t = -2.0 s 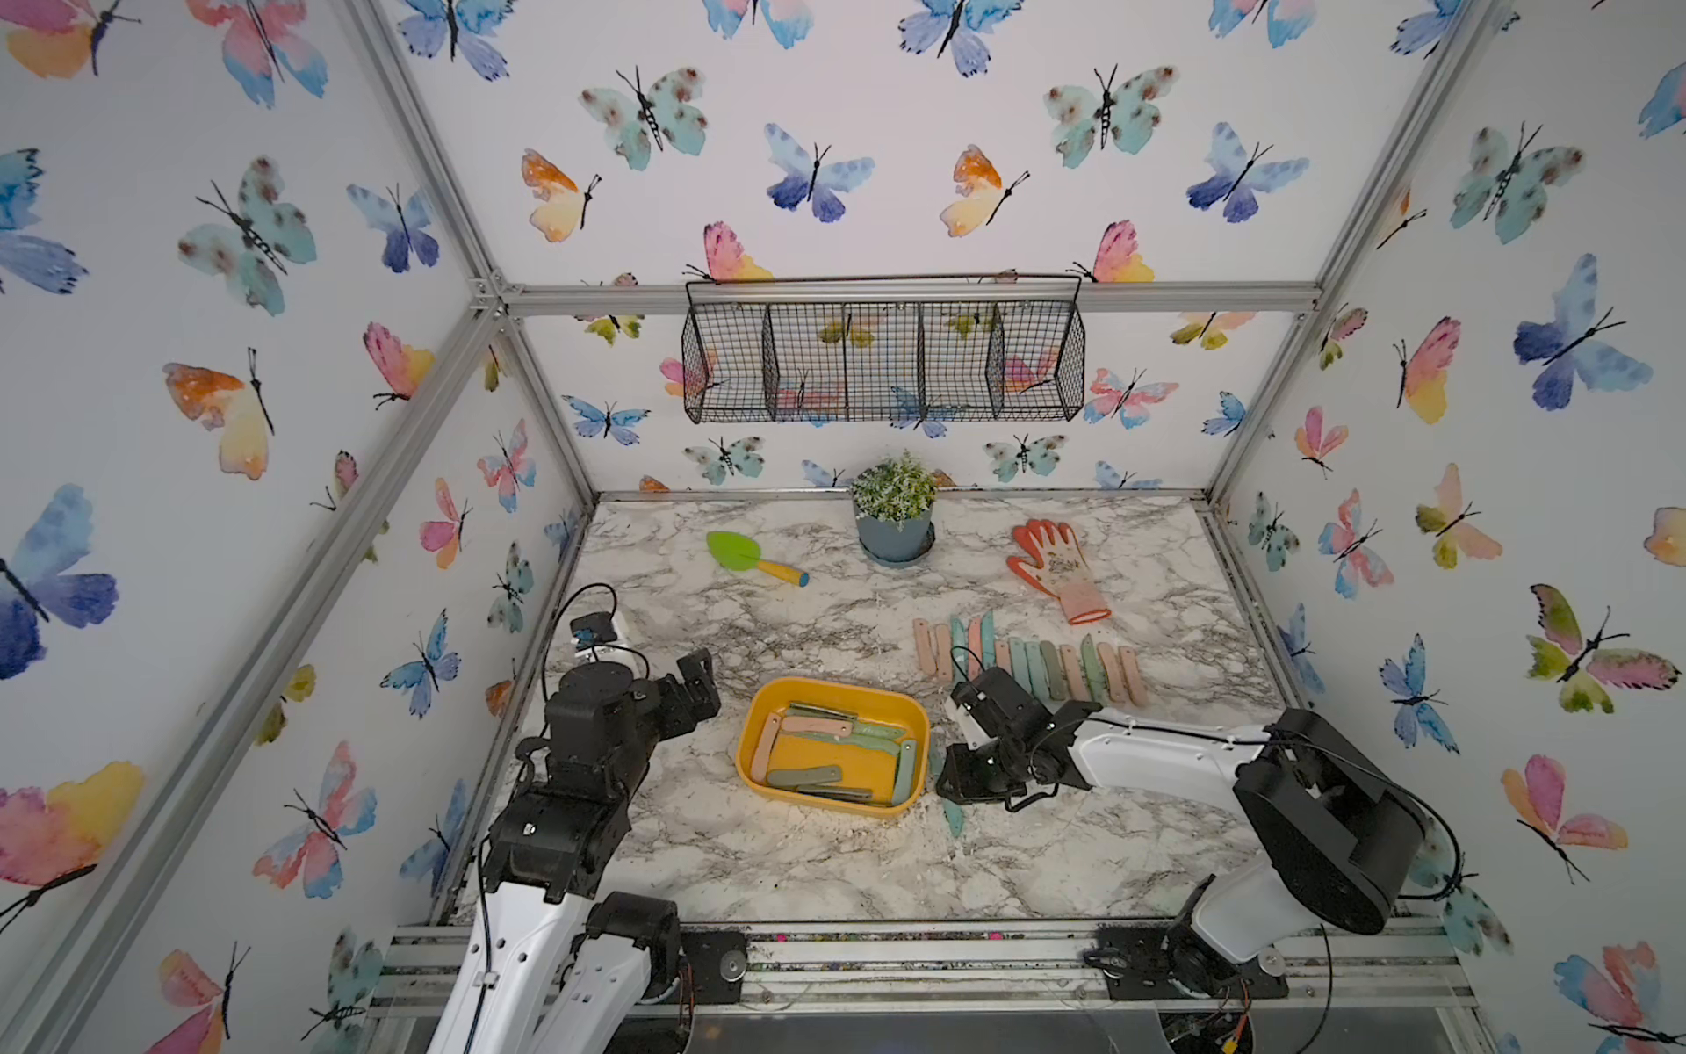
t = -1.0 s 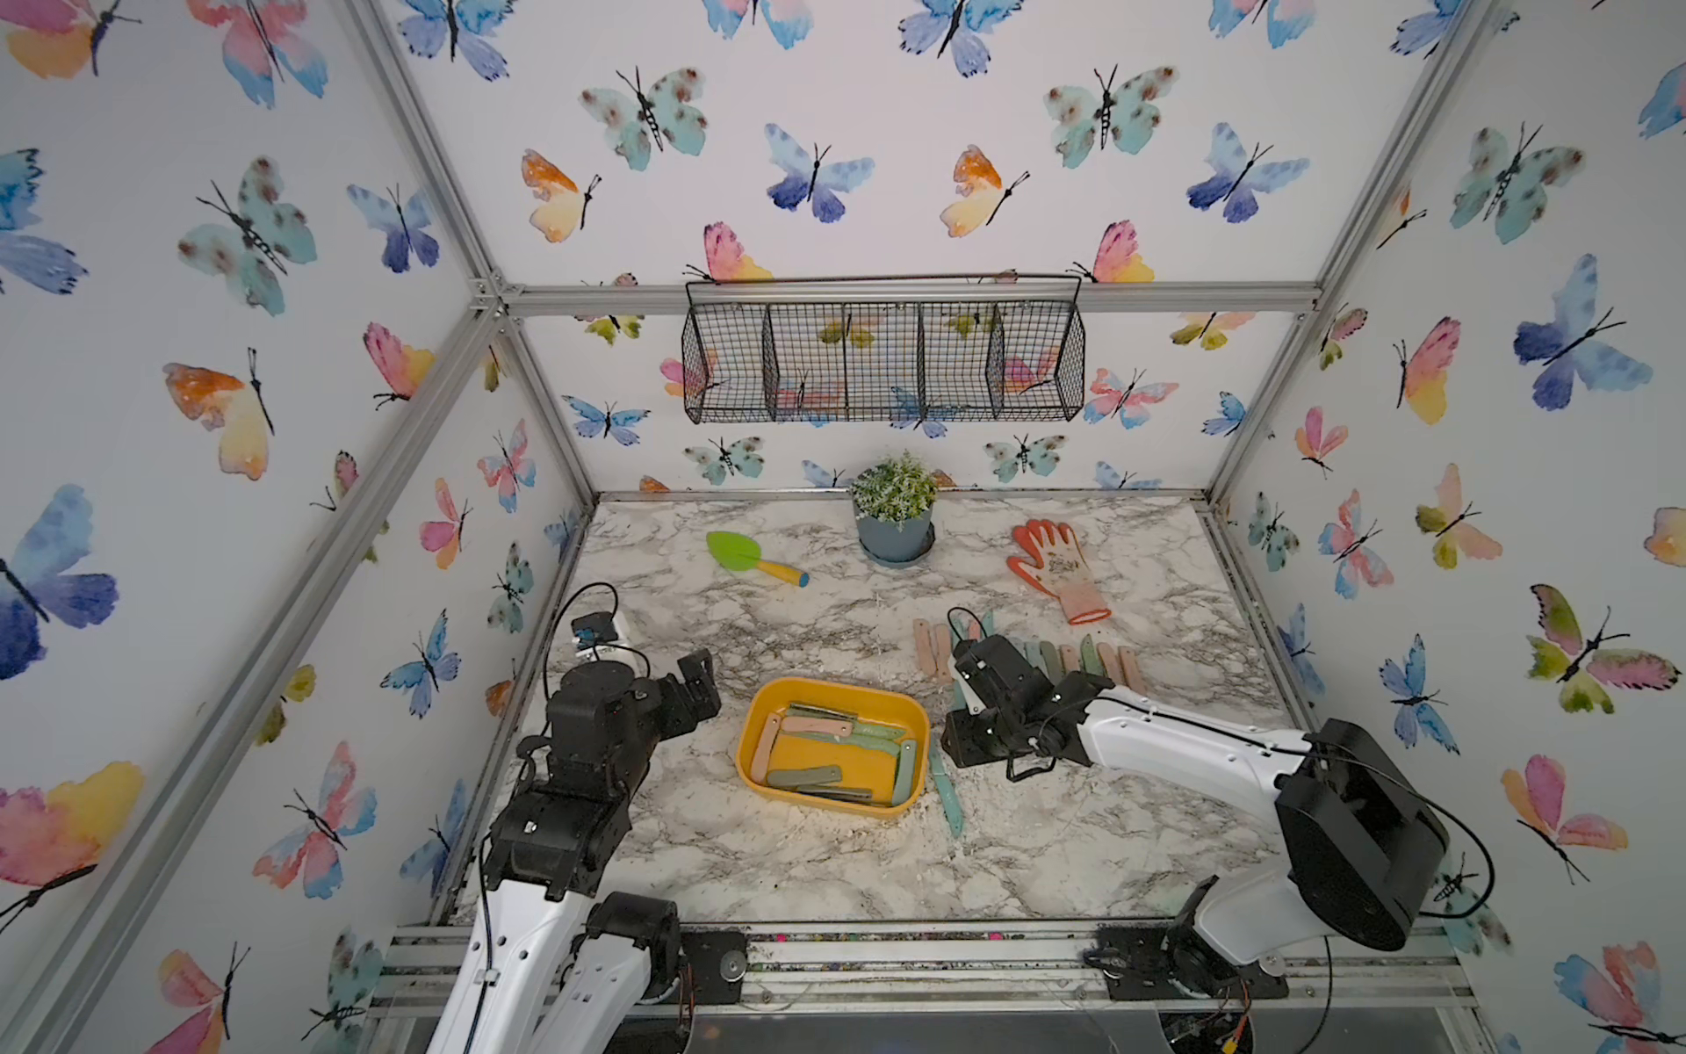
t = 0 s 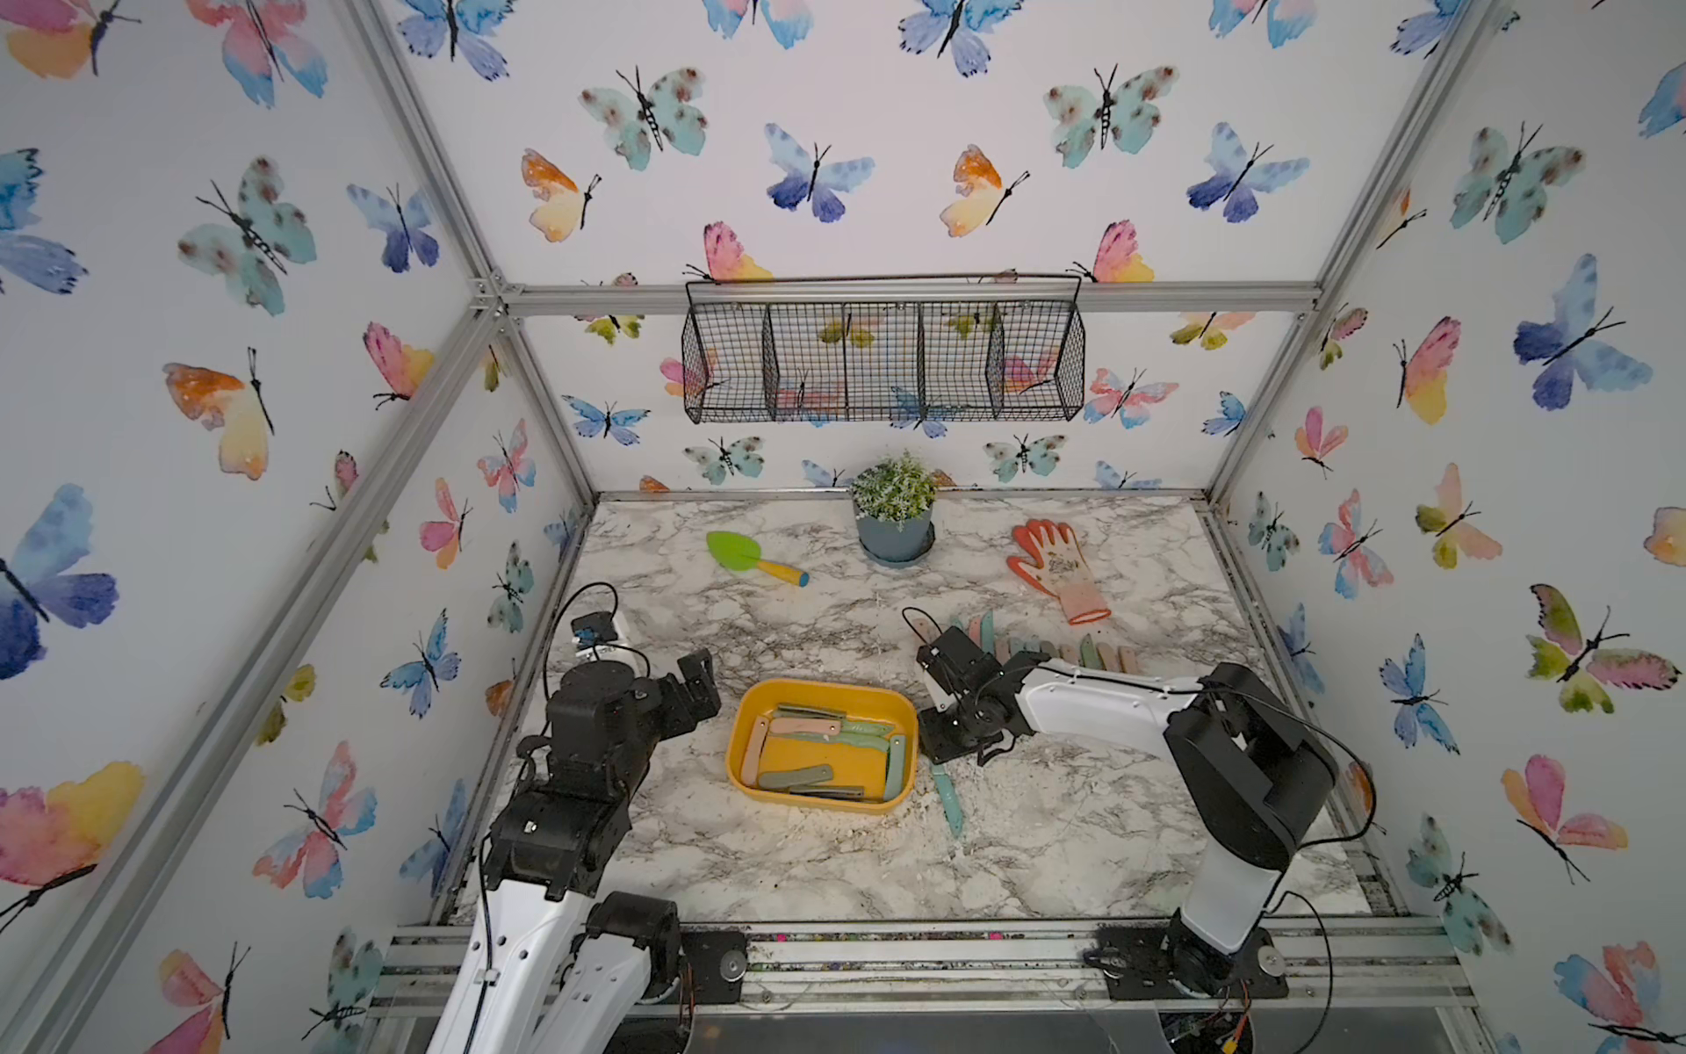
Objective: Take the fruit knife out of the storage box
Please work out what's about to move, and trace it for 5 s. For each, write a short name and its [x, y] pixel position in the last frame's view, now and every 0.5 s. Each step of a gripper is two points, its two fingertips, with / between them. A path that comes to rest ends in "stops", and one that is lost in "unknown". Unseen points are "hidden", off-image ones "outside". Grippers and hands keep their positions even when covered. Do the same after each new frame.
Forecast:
robot's right gripper: [922, 745]/[944, 739] [929, 745]/[951, 739] [922, 749]/[947, 743] [929, 748]/[952, 742] [932, 747]/[955, 741] [925, 693]/[949, 685] [808, 720]/[821, 695] [797, 728]/[810, 702] [799, 739]/[811, 712] [803, 736]/[811, 716] [800, 722]/[807, 706]

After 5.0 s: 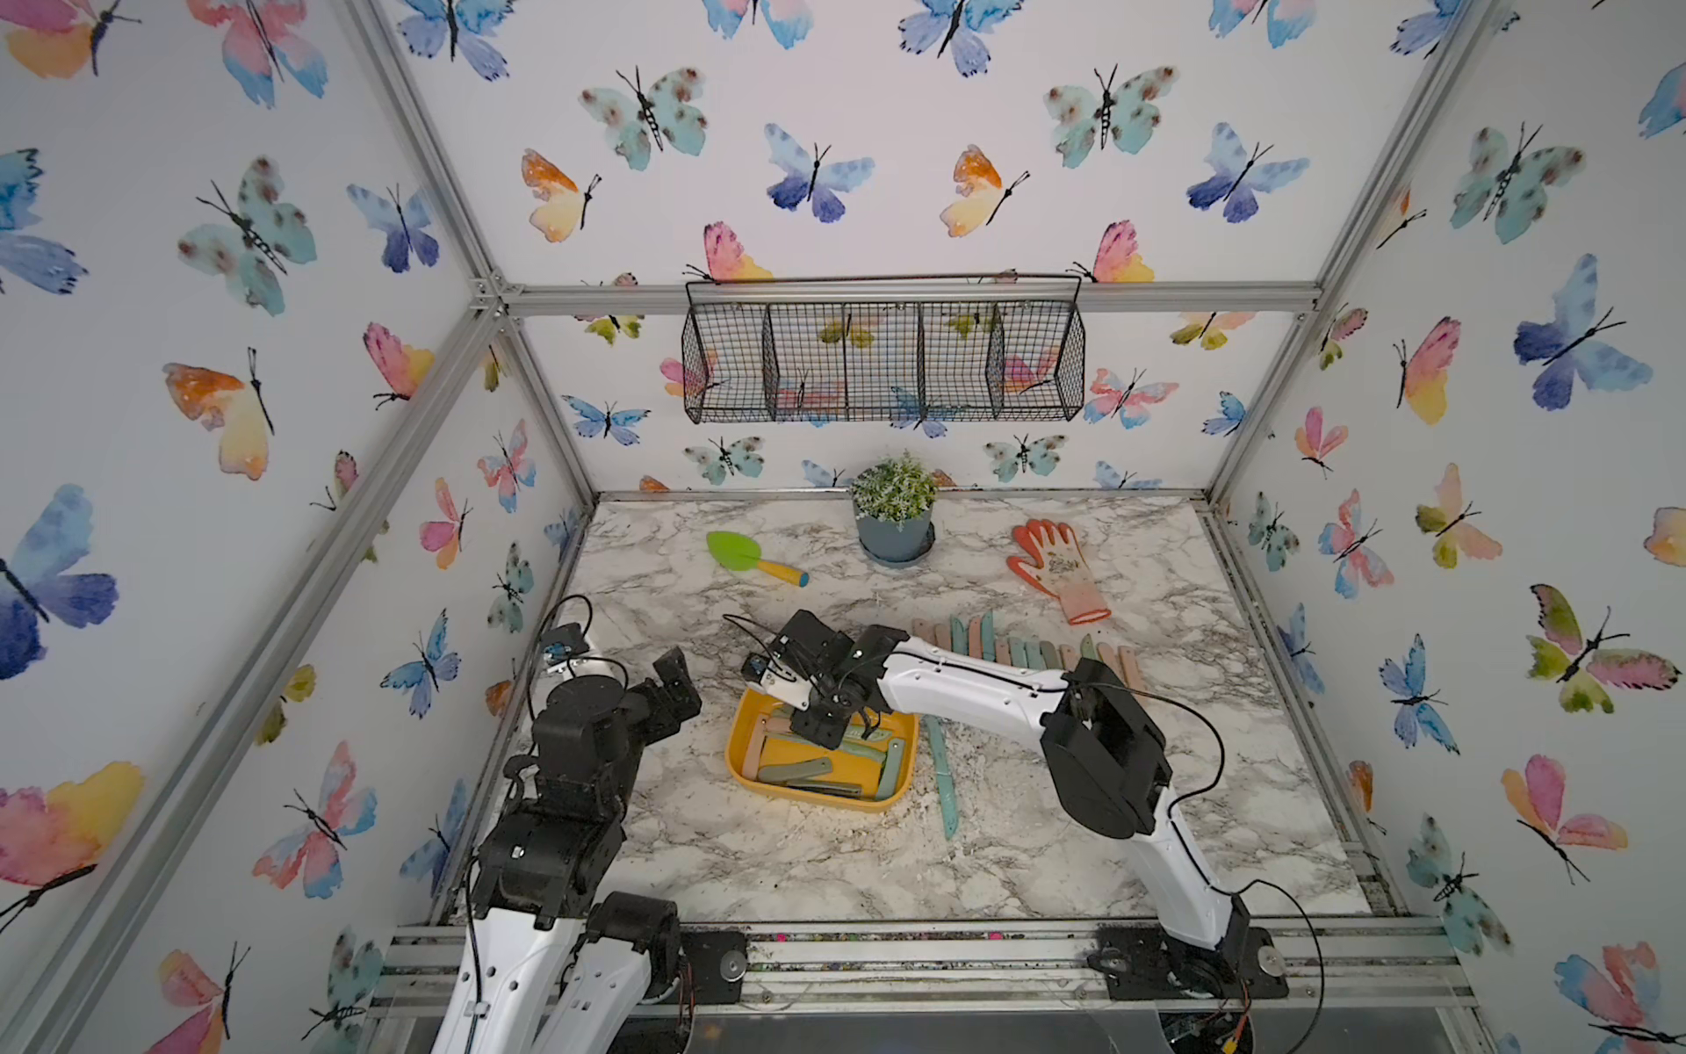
robot's left gripper: [599, 686]/[676, 653] [599, 686]/[676, 653] [599, 686]/[677, 653] [599, 686]/[677, 653] [602, 686]/[679, 654] [637, 676]/[711, 655] [603, 685]/[680, 653] stops
robot's right gripper: [800, 722]/[807, 706] [797, 737]/[807, 717] [795, 735]/[804, 718] [795, 733]/[800, 721] [798, 701]/[805, 690] [834, 715]/[848, 698] [793, 733]/[808, 711] [782, 734]/[795, 713] [781, 736]/[792, 717] [790, 734]/[800, 717] [793, 731]/[800, 720]

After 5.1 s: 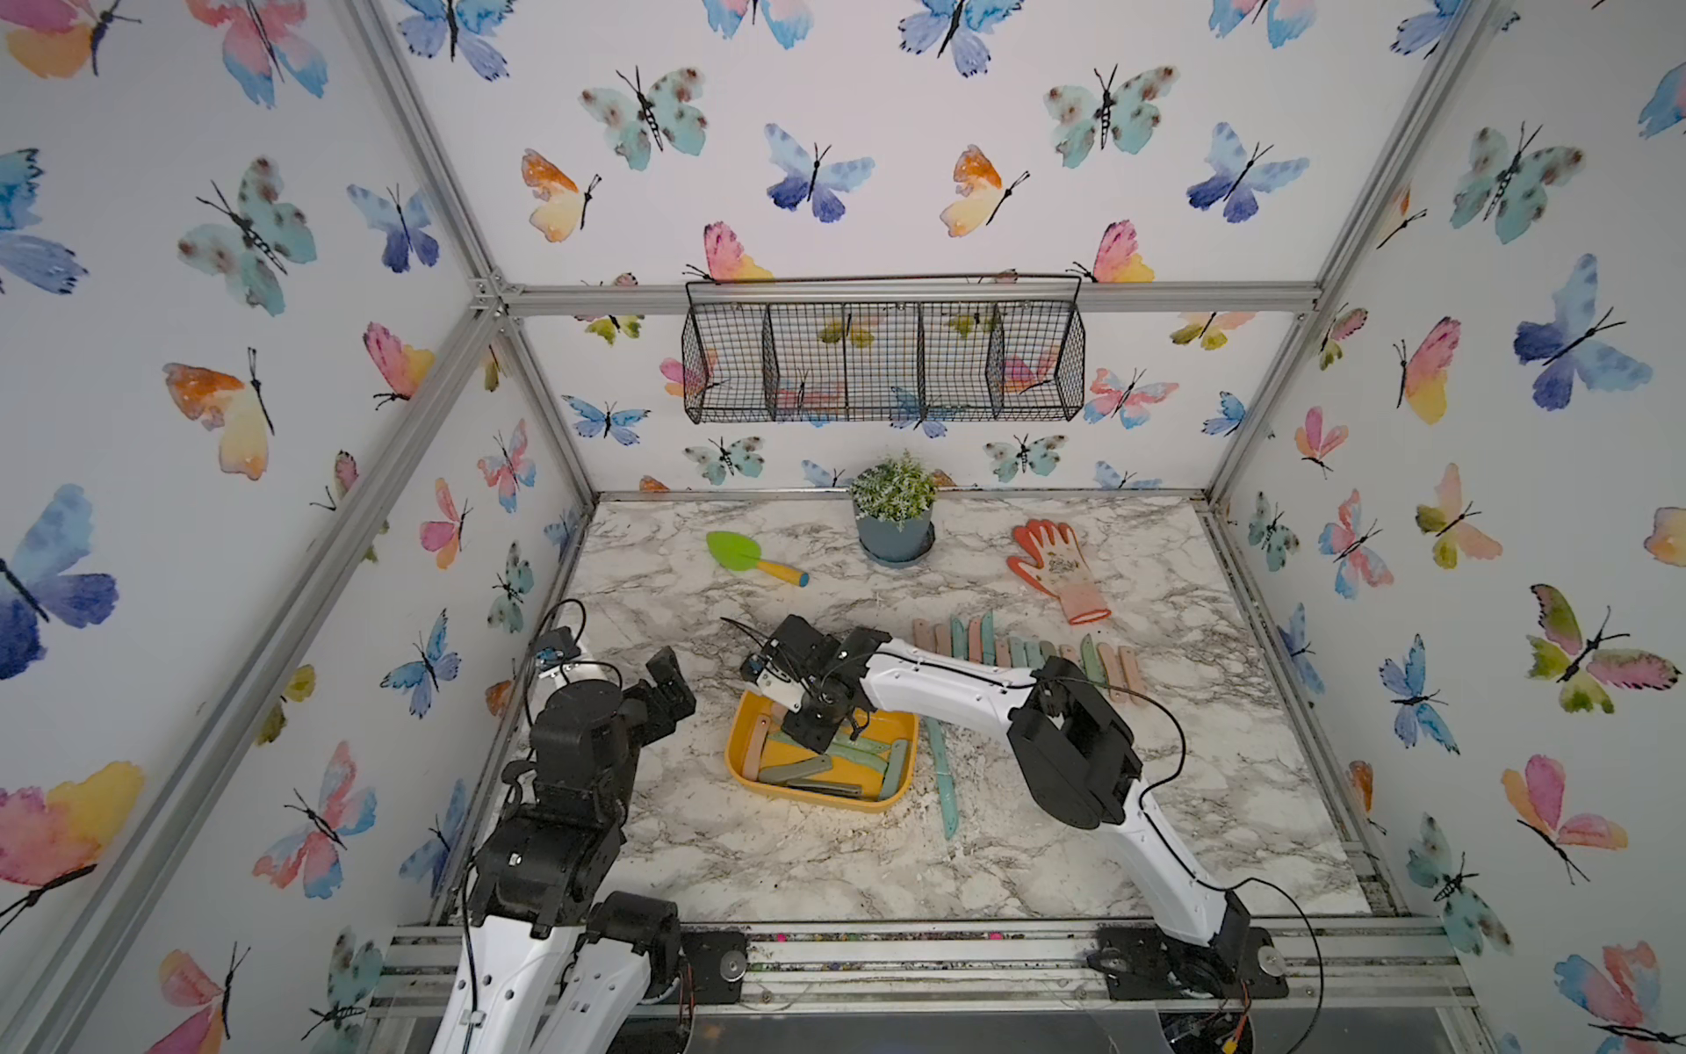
long pink knife: [814, 727] [822, 717] [885, 711] [985, 743] [959, 767] stops
robot's left gripper: [591, 688]/[668, 653] [591, 688]/[668, 653] [616, 681]/[693, 655] [644, 675]/[719, 656] [643, 675]/[718, 656] [638, 675]/[713, 655] [602, 686]/[679, 653] stops
robot's right gripper: [793, 731]/[799, 720] [797, 720]/[804, 709] [868, 710]/[877, 702] [975, 751]/[985, 749] [957, 761]/[966, 760] [950, 752]/[961, 749] [862, 692]/[879, 675] [835, 716]/[849, 697] [840, 737]/[852, 716] [840, 746]/[852, 725] [842, 743]/[848, 730]

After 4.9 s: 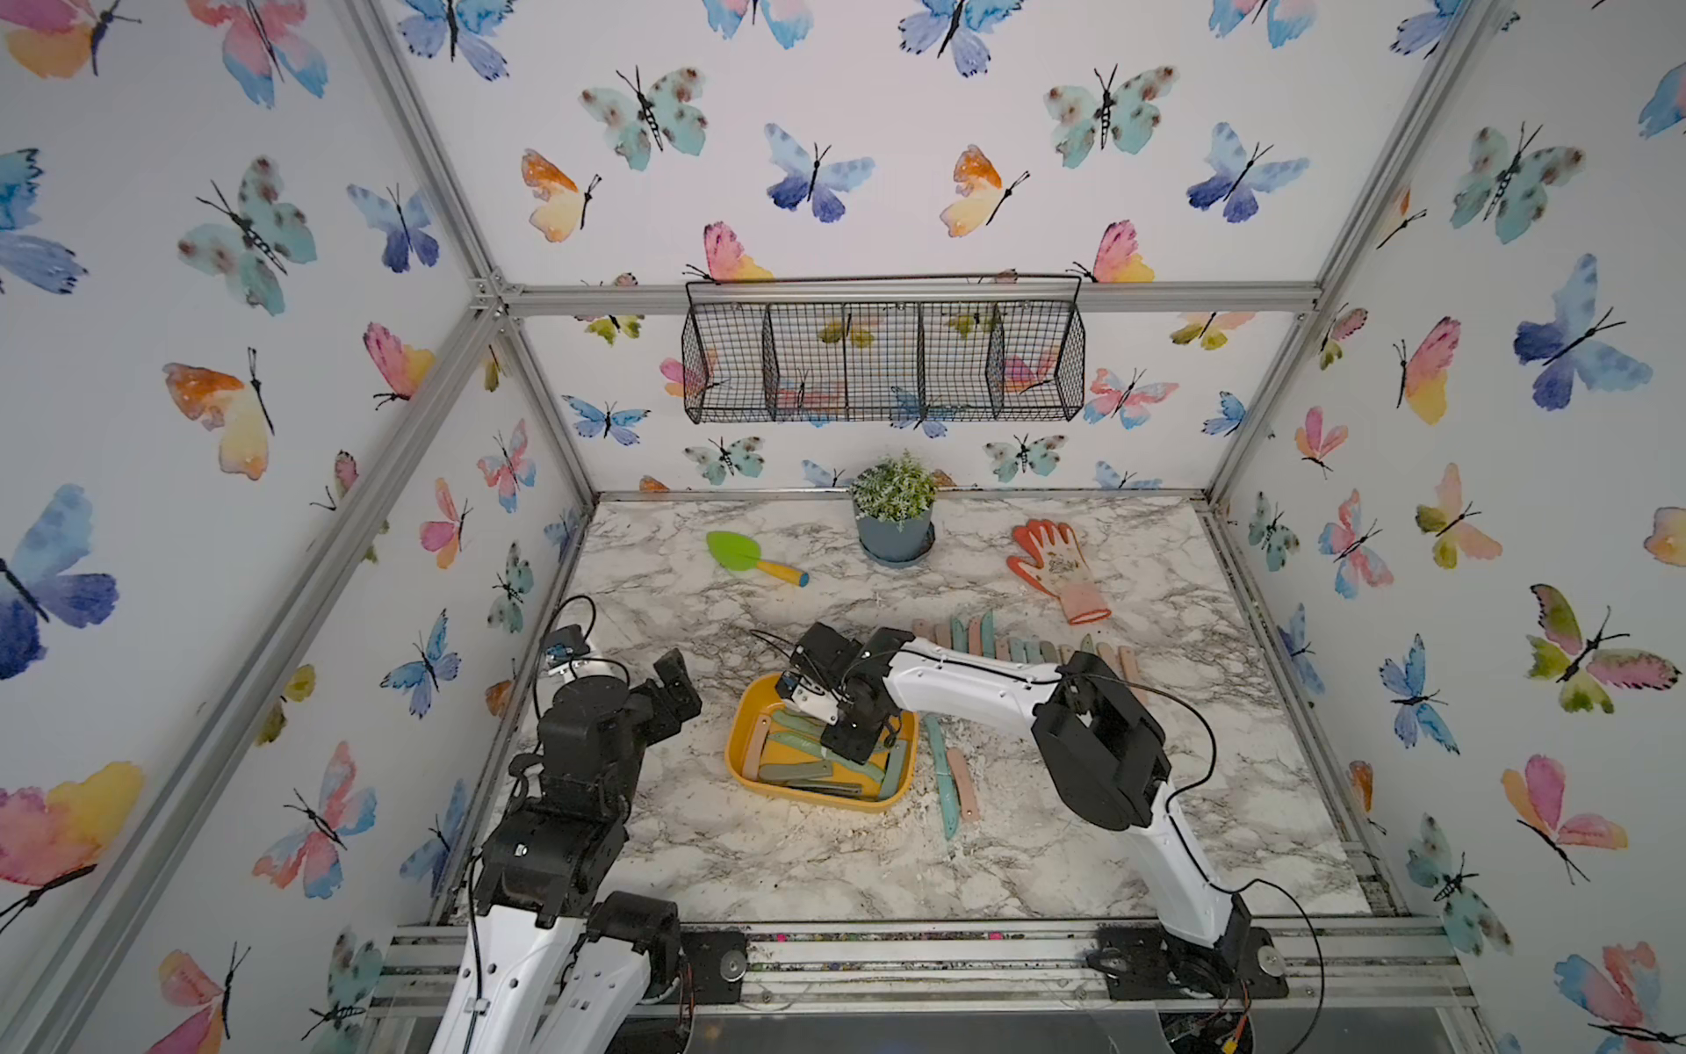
long green knife: [830, 738] [830, 734] [830, 727] [834, 714] [860, 707] [907, 736] [954, 765] [983, 784] stops
robot's left gripper: [598, 689]/[675, 655] [598, 689]/[675, 655] [598, 689]/[675, 655] [598, 689]/[675, 655] [618, 682]/[694, 656] [646, 672]/[721, 657] [648, 672]/[723, 658] [649, 672]/[725, 658] [643, 673]/[719, 656] [610, 680]/[687, 650] [600, 685]/[677, 652]
robot's right gripper: [841, 744]/[848, 730] [842, 742]/[848, 731] [840, 737]/[846, 725] [837, 722]/[844, 711] [878, 718]/[888, 708] [987, 758]/[1000, 753] [990, 799]/[1003, 796] [983, 804]/[1000, 801] [947, 724]/[972, 716] [854, 735]/[872, 707] [808, 771]/[819, 727]

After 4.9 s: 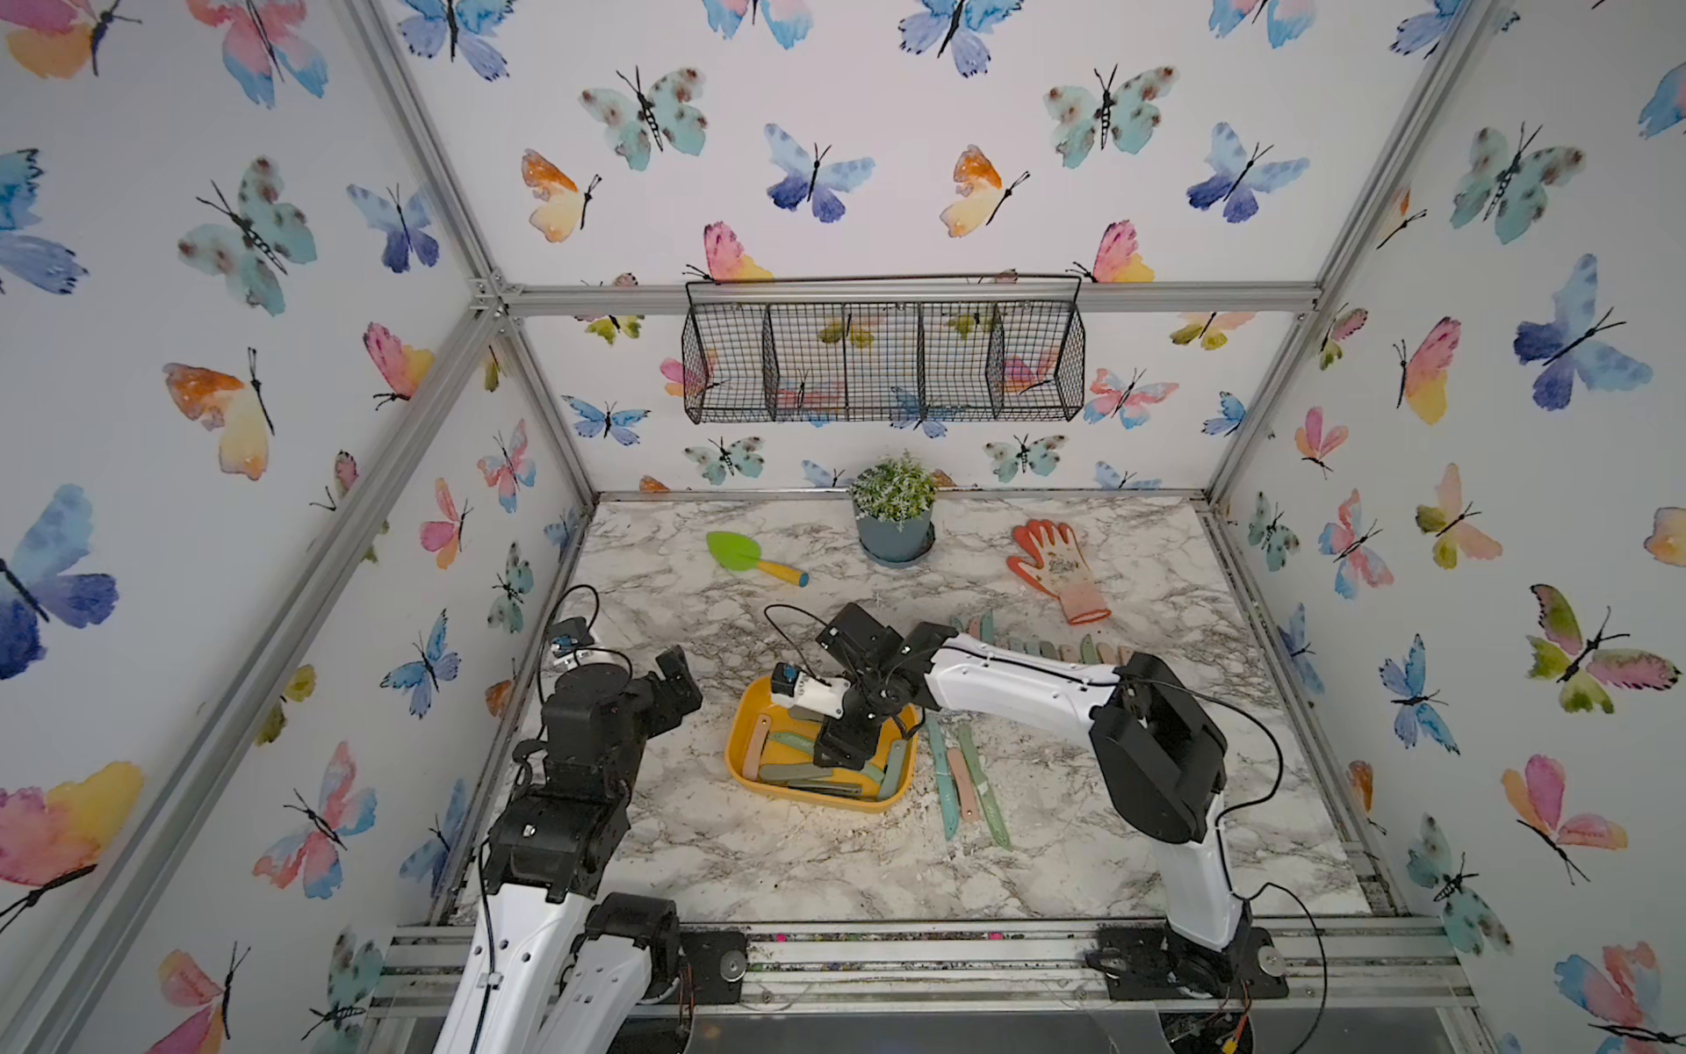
short gray-green knife: [796, 769] [798, 768] [811, 758] [829, 731] [825, 723] stops
robot's right gripper: [813, 763]/[825, 721] [796, 796]/[805, 746] [806, 762]/[822, 715] [832, 747]/[851, 701] [831, 742]/[847, 707] [852, 739]/[868, 706] [858, 749]/[872, 717] stops

